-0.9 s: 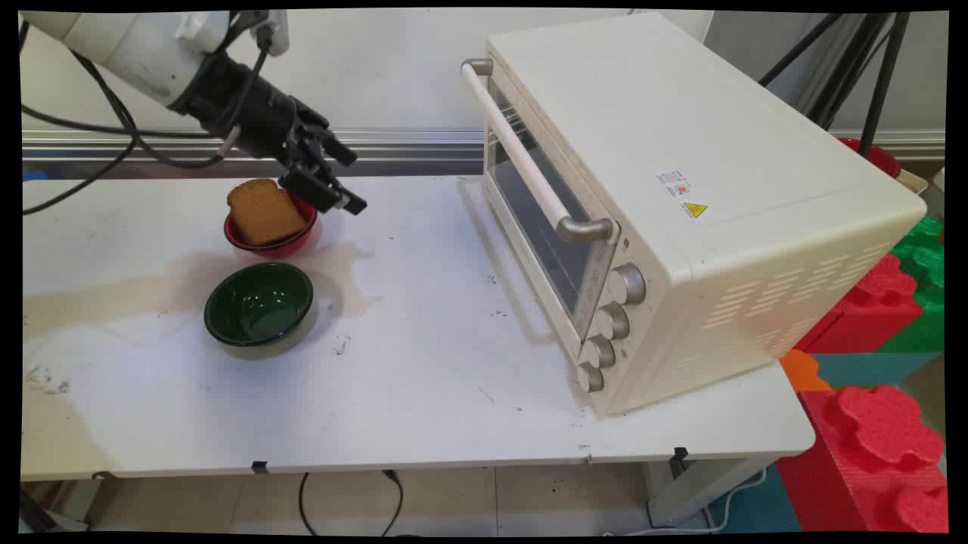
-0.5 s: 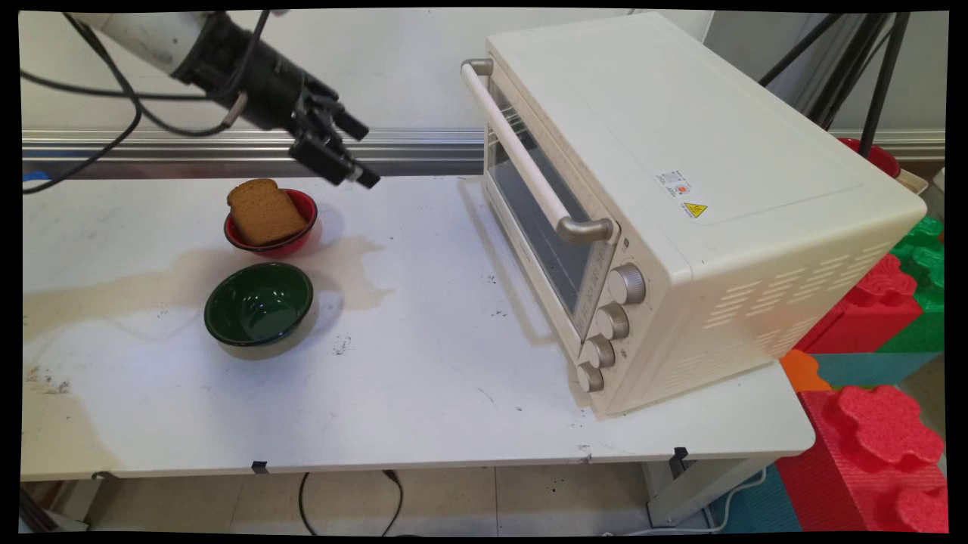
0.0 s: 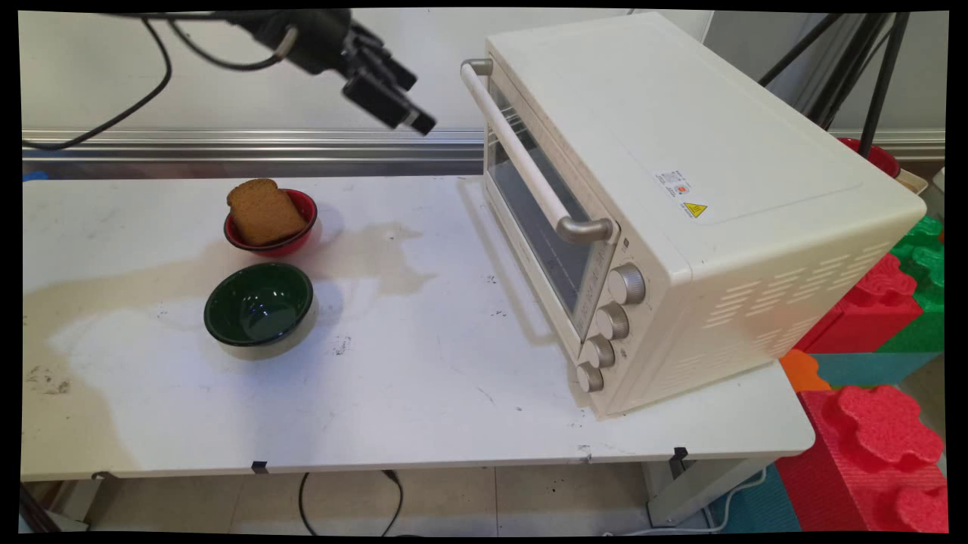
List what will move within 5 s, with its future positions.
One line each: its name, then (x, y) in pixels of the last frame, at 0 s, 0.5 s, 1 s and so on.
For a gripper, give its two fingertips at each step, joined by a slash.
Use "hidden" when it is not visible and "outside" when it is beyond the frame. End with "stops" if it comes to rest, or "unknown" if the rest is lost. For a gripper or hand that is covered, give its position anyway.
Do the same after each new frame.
glass oven door with handle: (538, 204) (538, 204) (538, 204) (538, 204) (538, 204) (530, 205) (521, 206) (509, 209) (485, 221) (470, 235) (461, 249)
black robot gripper: (431, 127)/(413, 82) (489, 109)/(470, 67) (520, 112)/(499, 70) (529, 117)/(510, 82) (528, 121)/(513, 98) (515, 134)/(500, 113) (502, 148)/(488, 127) (483, 165)/(470, 146) (443, 195)/(432, 177) (415, 224)/(407, 207) (398, 248)/(391, 231)

